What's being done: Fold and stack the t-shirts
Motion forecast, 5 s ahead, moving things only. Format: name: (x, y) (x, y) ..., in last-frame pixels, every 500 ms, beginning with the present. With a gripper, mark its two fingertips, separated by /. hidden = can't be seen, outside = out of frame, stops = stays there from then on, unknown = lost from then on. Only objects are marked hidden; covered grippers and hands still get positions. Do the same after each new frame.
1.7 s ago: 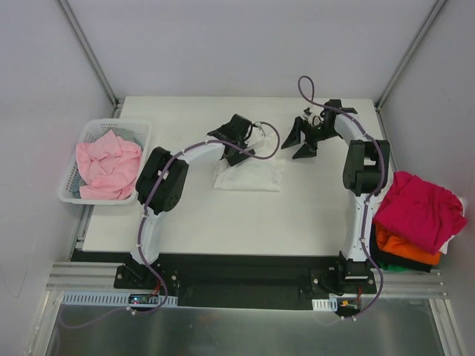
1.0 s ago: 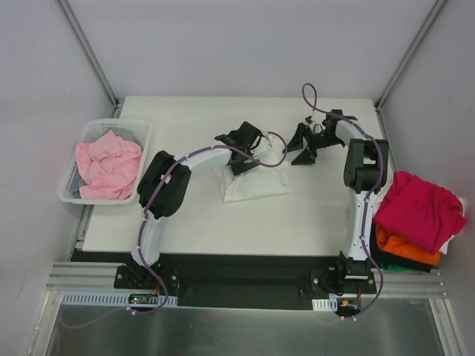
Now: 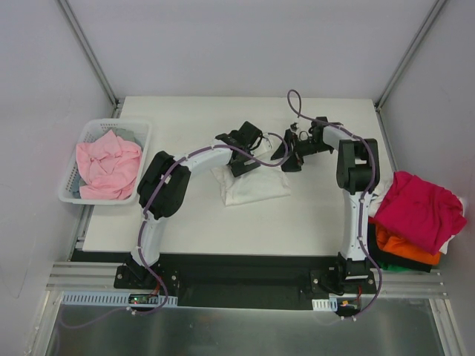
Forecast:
folded white t-shirt: (255, 177) (255, 177) (255, 177) (255, 177) (255, 177) (255, 177) (255, 177) (253, 177) (253, 178) (264, 173) (288, 170)
robot's left gripper: (227, 148)/(236, 170) (227, 148)/(236, 170) (227, 149)/(237, 170) (227, 149)/(237, 170) (227, 149)/(237, 170) (227, 149)/(237, 170) (227, 149)/(237, 170) (227, 149)/(237, 170) (224, 146)/(235, 167) (219, 142)/(230, 163) (214, 143)/(225, 164)
robot's right gripper: (272, 159)/(278, 170) (279, 159)/(287, 169) (286, 147)/(295, 156) (286, 151)/(296, 159) (279, 154)/(289, 162) (273, 158)/(282, 167) (268, 162)/(276, 171) (262, 166)/(270, 174) (267, 175)/(267, 175) (278, 171)/(278, 171) (303, 166)/(304, 166)

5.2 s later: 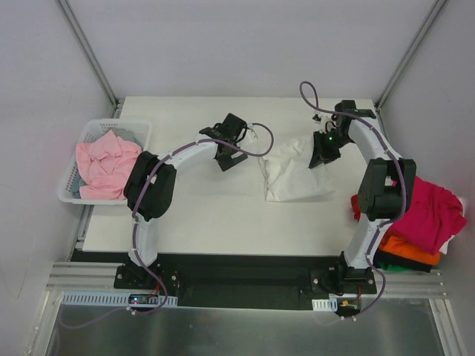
folded white t-shirt: (296, 171) (333, 172) (365, 175) (388, 180) (406, 190) (413, 201) (414, 205) (418, 205) stops
robot's left gripper: (212, 143)/(224, 164) (212, 144)/(224, 164) (214, 148)/(226, 168) (215, 149)/(227, 169) stops
robot's right gripper: (312, 167)/(313, 167) (348, 167)/(349, 167) (376, 173)/(377, 173) (406, 182)/(407, 182) (429, 196)/(430, 196) (439, 215)/(440, 215) (442, 222)/(443, 223) (452, 212)/(453, 212) (444, 208)/(473, 215) (443, 195)/outside (427, 201)/(456, 209)

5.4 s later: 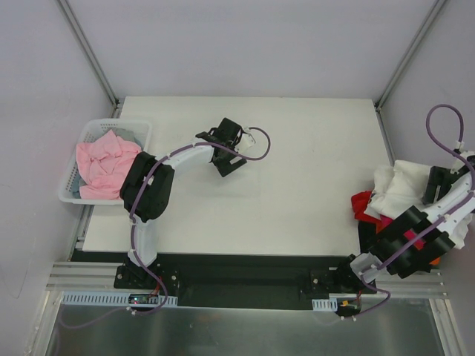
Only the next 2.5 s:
folded white t-shirt: (418, 202) (418, 202) (420, 202) (424, 202) (428, 202) (428, 202)
robot's left gripper: (213, 151)/(225, 171) (212, 148)/(224, 168) (205, 142)/(222, 160) (170, 123)/(195, 133) (162, 135)/(187, 146) (149, 136)/(175, 147)
robot's right gripper: (426, 201)/(455, 208) (429, 186)/(463, 190) (387, 174)/(422, 172) (313, 165)/(337, 150) (277, 160)/(293, 140) (272, 160)/(289, 141)

